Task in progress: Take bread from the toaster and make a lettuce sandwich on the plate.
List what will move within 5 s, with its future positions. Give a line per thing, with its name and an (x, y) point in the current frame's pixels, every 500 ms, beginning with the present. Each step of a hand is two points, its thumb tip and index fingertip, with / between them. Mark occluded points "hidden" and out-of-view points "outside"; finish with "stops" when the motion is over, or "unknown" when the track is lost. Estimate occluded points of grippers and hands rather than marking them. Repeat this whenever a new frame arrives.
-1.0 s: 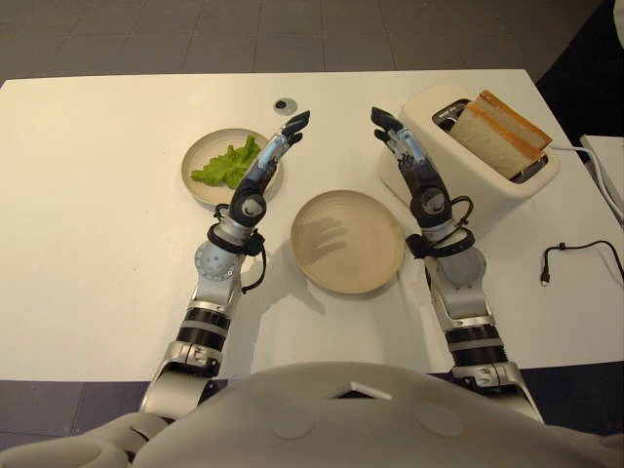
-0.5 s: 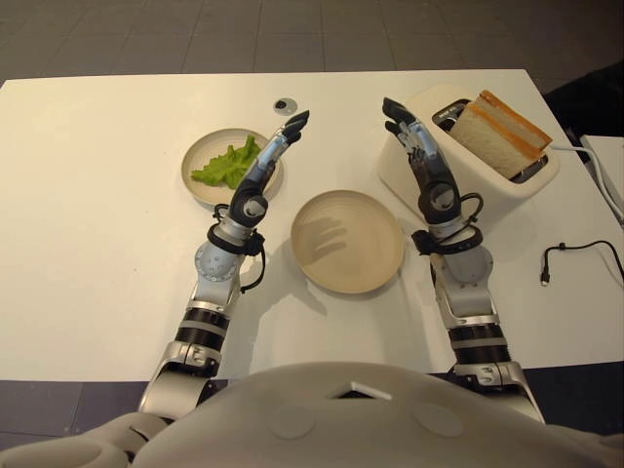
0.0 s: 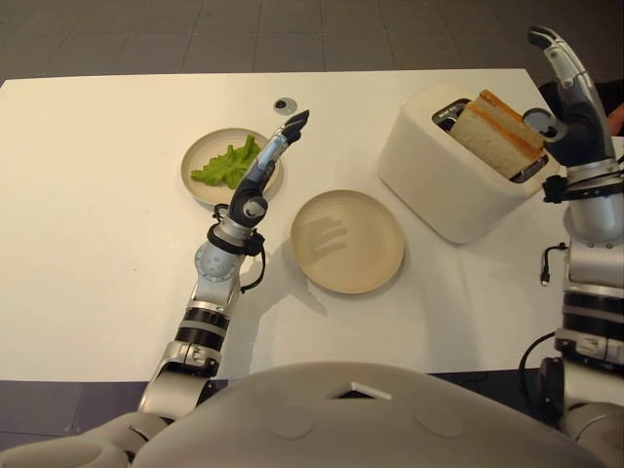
slice of bread: (510, 131) (510, 131) (510, 124) (428, 178) (345, 232) (336, 247) stops
slice of bread: (494, 144) (494, 144) (495, 142) (497, 142) (498, 142) (498, 142) (498, 142) (498, 143) (498, 143) (465, 161) (412, 193)
green lettuce leaf: (230, 165) (230, 165) (230, 165) (234, 164) (239, 164) (254, 153) (321, 189) (330, 220) (333, 232) stops
left robot hand: (253, 207)/(309, 111) (256, 208)/(314, 113) (257, 208)/(315, 114) (247, 196)/(265, 128) (237, 184)/(215, 142) (240, 165)/(243, 123) (300, 203)/(320, 154) (315, 227)/(325, 181) (321, 236)/(334, 183) (316, 241)/(342, 184) (307, 252)/(346, 194)
right robot hand: (527, 117)/(531, 30) (521, 133)/(527, 115) (521, 131)/(530, 106) (439, 173)/(445, 151) (357, 215)/(359, 195) (357, 238)/(332, 189) (421, 176)/(412, 87) (419, 181)/(405, 89) (463, 169)/(469, 94) (465, 171)/(482, 117) (417, 189)/(429, 151)

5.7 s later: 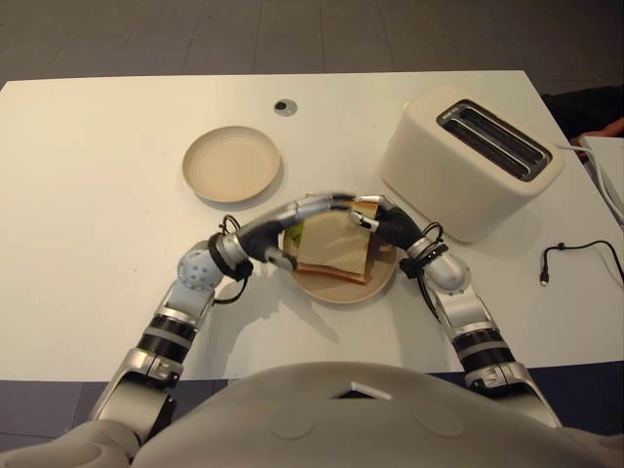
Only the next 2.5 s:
slice of bread: (334, 250) (333, 254) (329, 252) (322, 236) (328, 201) (326, 158)
slice of bread: (337, 237) (336, 241) (331, 239) (324, 224) (330, 192) (326, 151)
green lettuce leaf: (326, 228) (324, 232) (318, 228) (312, 212) (320, 183) (315, 145)
large beige plate: (340, 250) (339, 254) (334, 252) (328, 235) (334, 200) (331, 160)
left robot hand: (294, 267)/(351, 208) (307, 291)/(353, 240) (308, 301)/(341, 267) (295, 290)/(312, 280) (298, 261)/(314, 243) (283, 210)/(319, 150)
right robot hand: (350, 214)/(354, 199) (384, 190)/(373, 150) (403, 218)/(383, 177) (390, 300)/(373, 289) (350, 268)/(343, 249) (348, 187)/(353, 132)

